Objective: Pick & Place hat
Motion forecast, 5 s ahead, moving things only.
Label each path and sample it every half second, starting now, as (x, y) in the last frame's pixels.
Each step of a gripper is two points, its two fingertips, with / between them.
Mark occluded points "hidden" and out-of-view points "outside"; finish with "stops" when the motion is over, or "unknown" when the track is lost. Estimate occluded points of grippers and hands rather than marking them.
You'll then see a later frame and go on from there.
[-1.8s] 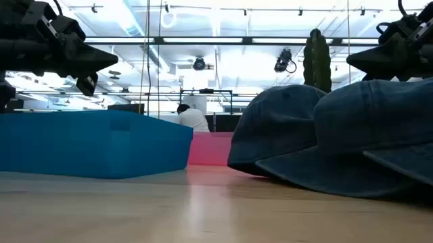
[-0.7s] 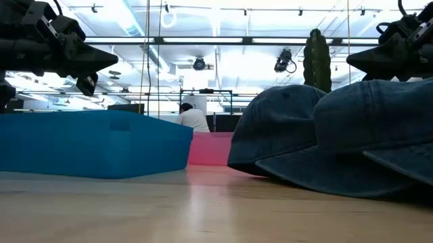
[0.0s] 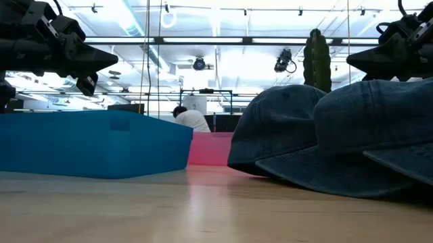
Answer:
robot's left gripper: (117, 61)/(117, 61) (118, 61)/(118, 61) (119, 61)/(119, 61) (120, 44)/(120, 44) (115, 16)/(115, 16) outside outside outside outside (180, 10)/outside (181, 13)/(184, 2)
robot's right gripper: (347, 53)/(346, 55) (347, 53)/(346, 55) (347, 53)/(346, 55) (353, 3)/(352, 4) outside outside outside outside outside (432, 11)/outside outside

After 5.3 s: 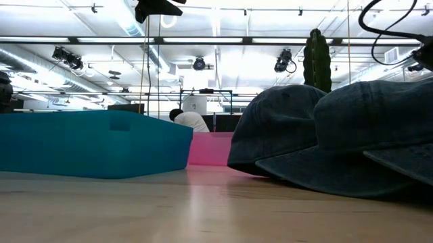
tan baseball cap: hidden hidden hidden hidden hidden (426, 84) (411, 35) (361, 28) (306, 28) (246, 34) (240, 60)
blue denim cap: (386, 126) (386, 126) (386, 126) (386, 125) (387, 124) (388, 110) (389, 138) stops
robot's left gripper: (181, 13)/(184, 2) (181, 13)/(184, 3) (180, 16)/(184, 6) (180, 16)/(184, 6) (180, 17)/(184, 7) (179, 20)/(183, 12) (178, 22)/(183, 14) (178, 22)/(183, 14) (176, 26)/(180, 18) (167, 29)/(171, 22) (154, 10)/(157, 2)
robot's right gripper: outside outside outside outside outside outside outside outside outside (251, 2)/(251, 2) (232, 26)/(232, 26)

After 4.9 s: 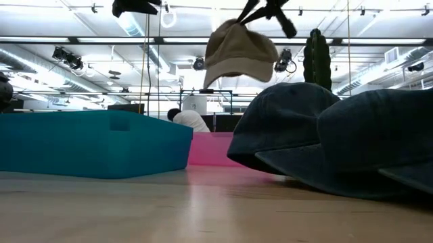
tan baseball cap: (240, 54) (238, 82) (242, 103) (243, 107) (242, 108) (241, 109) (241, 110) (242, 114) (242, 119) (241, 123) (241, 126)
robot's left gripper: (157, 12)/(159, 4) (149, 10)/(151, 2) (149, 10)/(151, 2) (149, 10)/(151, 2) (149, 10)/(151, 2) (149, 10)/(151, 2) (149, 10)/(151, 2) (147, 13)/(149, 6) stops
robot's right gripper: (234, 21)/(234, 21) (227, 52)/(227, 52) (233, 73)/(233, 73) (234, 78)/(234, 78) (233, 78)/(233, 78) (233, 78)/(233, 78) (233, 78)/(233, 78) (240, 93)/(240, 93) (235, 90)/(235, 90) (234, 92)/(234, 92) (237, 105)/(238, 105)

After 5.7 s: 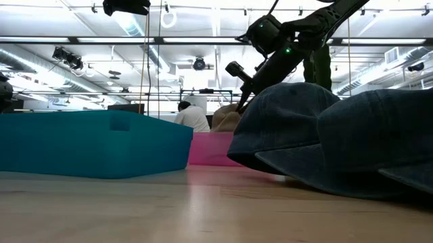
tan baseball cap: (240, 131) (242, 137) (242, 140) (241, 142) (239, 146) stops
blue denim cap: (308, 138) (308, 138) (308, 138) (308, 138) (308, 138) (308, 138) (308, 138) (308, 138) (308, 138) (306, 142) (304, 146)
robot's left gripper: (147, 13)/(149, 6) (147, 13)/(149, 6) (147, 13)/(149, 6) (147, 14)/(149, 7) (146, 16)/(147, 9) (146, 16)/(148, 9) (151, 23)/(153, 17) (156, 19)/(159, 12) stops
robot's right gripper: (236, 109)/(236, 109) (245, 116)/(245, 116) (248, 118)/(248, 118) (248, 114)/(252, 116) (239, 99)/(248, 106) (276, 57)/(284, 65) (358, 62)/(369, 69) (364, 95)/(379, 101) (375, 128)/(388, 133) (373, 120)/(374, 120) (373, 57)/(373, 57)

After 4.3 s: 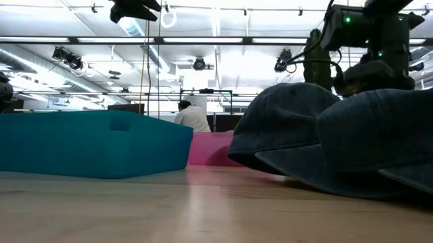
beige baseball cap: hidden (369, 115) (335, 76) (302, 36) (271, 37) (240, 37) (219, 41) (237, 54) (236, 88) (236, 114) (239, 124)
blue denim cap: (308, 138) (304, 146) stops
robot's left gripper: (156, 19)/(160, 11) (156, 19)/(159, 11) (155, 20)/(159, 12) (155, 20)/(159, 12) (155, 20)/(159, 13) (154, 21)/(156, 16) (146, 21)/(147, 17) stops
robot's right gripper: (379, 130)/(383, 131) (381, 89)/(382, 89) (367, 32)/(367, 32) (283, 14)/(283, 14) (241, 20)/(241, 20) (225, 15)/(225, 15) (222, 26)/(222, 26) (238, 38)/(238, 38) (235, 73)/(235, 73) (236, 93)/(236, 93) (238, 111)/(238, 111)

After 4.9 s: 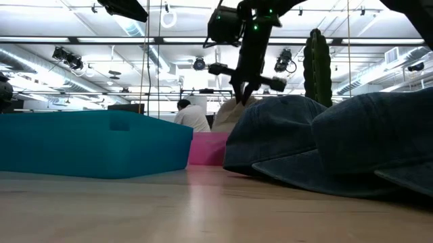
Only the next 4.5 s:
beige baseball cap: (239, 123) (240, 127) (240, 132) (241, 135) stops
robot's left gripper: (146, 20)/(146, 17) (146, 20)/(146, 17) (146, 20)/(146, 17) (146, 20)/(147, 17) (146, 20)/(147, 17) (146, 20)/(147, 16) (147, 19)/(149, 14) (150, 14)/(154, 6) (153, 7)/outside (152, 10)/outside
robot's right gripper: (239, 104)/(239, 104) (242, 119)/(242, 119) (240, 120)/(244, 121) (230, 97)/(248, 104) (263, 48)/(282, 58) (323, 74)/(340, 76) (334, 102)/(348, 106) (333, 125)/(345, 127) (339, 145)/(349, 146) (336, 128)/(337, 128)

